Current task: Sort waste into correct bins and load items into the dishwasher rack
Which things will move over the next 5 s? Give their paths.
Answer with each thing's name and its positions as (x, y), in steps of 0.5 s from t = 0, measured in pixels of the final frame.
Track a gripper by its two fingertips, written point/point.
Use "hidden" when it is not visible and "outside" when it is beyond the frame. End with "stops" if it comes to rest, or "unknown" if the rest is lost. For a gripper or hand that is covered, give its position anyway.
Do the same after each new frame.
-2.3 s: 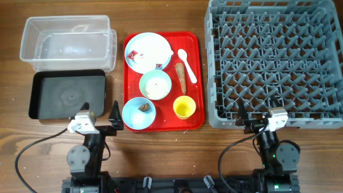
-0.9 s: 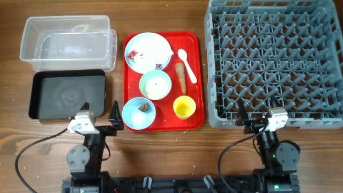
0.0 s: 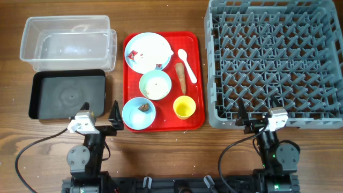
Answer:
large white napkin: (154, 50) (154, 50) (154, 50) (154, 50) (154, 50) (163, 45) (154, 53) hidden hidden (82, 46) (82, 46)
red wrapper: (145, 60) (145, 60) (145, 60) (145, 60) (145, 60) (151, 57) (149, 57) (150, 55) stops
robot's left gripper: (88, 102)/(115, 101) (90, 101)/(118, 101) (81, 59)/(111, 60) (120, 25)/(148, 27) (140, 52)/(163, 54) (147, 56)/(159, 57) (145, 55)/(145, 55) (102, 26)/(102, 26) (58, 34)/(82, 23) (124, 40)/(148, 31) (144, 60)/(162, 46)
robot's right gripper: (241, 99)/(270, 96) (244, 96)/(275, 92) (249, 73)/(285, 64) (238, 56)/(267, 47) (233, 66)/(259, 59) stops

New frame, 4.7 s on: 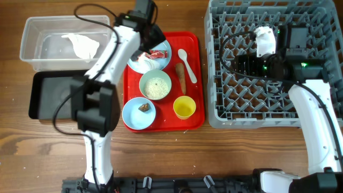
red wrapper: (151, 54) (151, 54) (146, 56) (108, 34) (82, 34) (80, 44) (80, 44) (80, 44) (80, 44) (80, 44) hidden
small crumpled white tissue: (147, 63) (147, 63) (141, 62) (101, 38) (72, 43) (69, 57) (69, 57) (69, 57) (69, 57) (69, 57) hidden
green bowl: (155, 85) (155, 85) (155, 85) (155, 85) (155, 85) (155, 85) (155, 85) (155, 85) (155, 85) (138, 80) (96, 80)
white rice: (156, 88) (156, 88) (156, 88) (156, 88) (156, 88) (156, 88) (156, 88) (156, 88) (156, 88) (138, 83) (94, 86)
robot's left gripper: (138, 53)/(159, 40) (144, 61)/(162, 46) (150, 54)/(150, 54) (108, 9)/(108, 9) (62, 30)/(82, 17) (90, 37)/(118, 33) (150, 72)/(171, 72) (169, 86)/(178, 87) (171, 86)/(171, 86) (173, 77)/(173, 77) (93, 70)/(93, 69)

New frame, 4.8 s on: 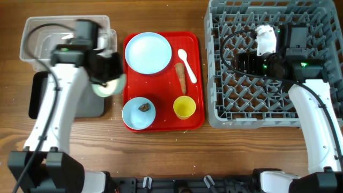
green bowl: (109, 81) (77, 79) (73, 73) (74, 73) (79, 73) (128, 77) (153, 83) hidden hidden (153, 86) (153, 86)
white rice: (109, 85) (72, 87) (72, 92) stops
light blue bowl: (139, 113) (139, 113) (139, 113) (139, 113) (139, 113) (139, 113) (138, 114) (138, 114) (138, 112) (136, 109) (99, 93)
brown food scrap: (144, 108) (144, 108) (144, 108) (144, 108) (144, 108) (144, 108) (144, 108) (143, 108) (142, 109) (139, 109) (100, 97)
robot's left gripper: (128, 72)/(128, 72) (79, 69)/(79, 69) (60, 61)/(60, 61) (62, 63)/(62, 63) (63, 62)/(63, 62) (155, 57)/(155, 57) (164, 84)/(164, 84) (147, 92)/(163, 92) (154, 115)/(164, 115) (153, 117)/(153, 117) (110, 80)/(110, 80)

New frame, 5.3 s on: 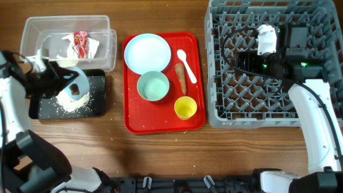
green bowl: (153, 86) (153, 86) (153, 86) (153, 86) (153, 86) (164, 82) (166, 81) hidden (166, 81) stops
light blue bowl: (74, 83) (64, 77) (67, 74) (94, 74) (124, 98) (147, 110) stops
brown food scrap: (74, 89) hidden hidden (66, 106) (66, 106) (66, 106) (66, 106) (66, 106) (66, 106) hidden hidden
yellow cup: (185, 108) (185, 108) (185, 108) (185, 108) (185, 108) (185, 108) (185, 108) (185, 98) (180, 70) (175, 52) (188, 50)
robot's left gripper: (79, 74)/(79, 74) (56, 71)/(56, 71) (47, 67)/(47, 67) (62, 64)/(62, 64) (141, 99)/(141, 99) (159, 114)/(160, 114) (165, 94)/(180, 96) (178, 107)/(178, 107) (168, 60)/(168, 60) (169, 57)/(169, 57) (168, 58)/(169, 57)
robot's right gripper: (232, 61)/(258, 58) (232, 60)/(258, 57) (232, 60)/(258, 57) (232, 60)/(258, 57) (232, 58)/(258, 55) (232, 57)/(259, 54) (232, 57)/(259, 54) (232, 57)/(259, 54) (210, 46)/(224, 39) (178, 64)/(178, 49) (179, 60)/(179, 49)

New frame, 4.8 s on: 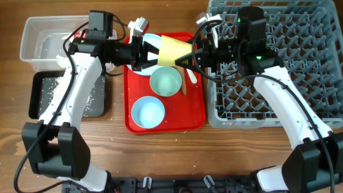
yellow cup: (175, 51) (212, 48) (234, 70) (233, 96) (231, 98) stops
robot's left gripper: (169, 57)/(169, 57) (161, 59)/(164, 57) (125, 67)/(134, 64) (120, 68)/(130, 65) (120, 69)/(130, 66) (122, 75)/(137, 71) (97, 68)/(119, 58) (86, 70)/(108, 57) stops
robot's right gripper: (176, 62)/(176, 51) (215, 40)/(222, 39) (230, 69)/(247, 71) (226, 100)/(242, 101) (219, 97)/(243, 100) (222, 56)/(247, 58) (176, 71)/(192, 70) (159, 112)/(168, 111) (166, 116)/(166, 116) (167, 109)/(167, 109) (227, 51)/(228, 51)

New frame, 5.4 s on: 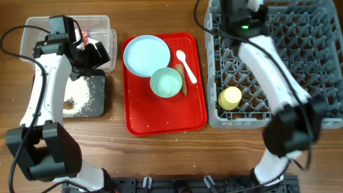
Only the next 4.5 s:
green bowl: (166, 83) (166, 83) (166, 83) (166, 83) (166, 83) (166, 83) (166, 83) (164, 84) (163, 88) (213, 54)
light blue bowl: hidden (242, 8) (231, 15) (225, 29) (225, 36) stops
robot's right gripper: (260, 5)/(260, 5) (251, 6)/(252, 6) (237, 15)/(242, 14) (218, 21)/(234, 15) (171, 65)/(190, 51) (163, 79)/(185, 74) (178, 83)/(193, 83) (178, 82)/(185, 82) (178, 85)/(178, 85) (240, 53)/(240, 53)

